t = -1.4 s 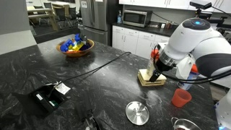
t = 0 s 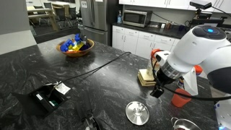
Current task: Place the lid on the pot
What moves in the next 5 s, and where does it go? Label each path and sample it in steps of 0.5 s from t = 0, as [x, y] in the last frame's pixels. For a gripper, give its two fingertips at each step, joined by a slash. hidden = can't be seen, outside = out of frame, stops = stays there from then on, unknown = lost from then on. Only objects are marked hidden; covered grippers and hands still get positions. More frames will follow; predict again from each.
gripper: [154, 82]/[152, 95] [147, 102]/[152, 121] [143, 107]/[150, 127] [143, 107]/[150, 127] [137, 107]/[146, 125] [134, 106]/[142, 123] [136, 107]/[145, 123] [137, 110]/[145, 124] [137, 114]/[140, 120] [137, 116]/[138, 117] [136, 114]/[136, 115]

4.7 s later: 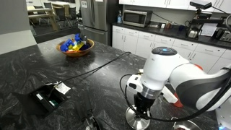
silver metal lid: [138, 117] [137, 109] [146, 103] [163, 101] [177, 115] [186, 125] [187, 127] [189, 128] stops
gripper: [137, 116]/[137, 116] [135, 110]/[135, 110] [143, 98]/[143, 99] [163, 98]/[163, 99] [181, 117]/[182, 118] [189, 127]/[189, 128] [191, 129]/[191, 129] outside outside outside [179, 121]/outside

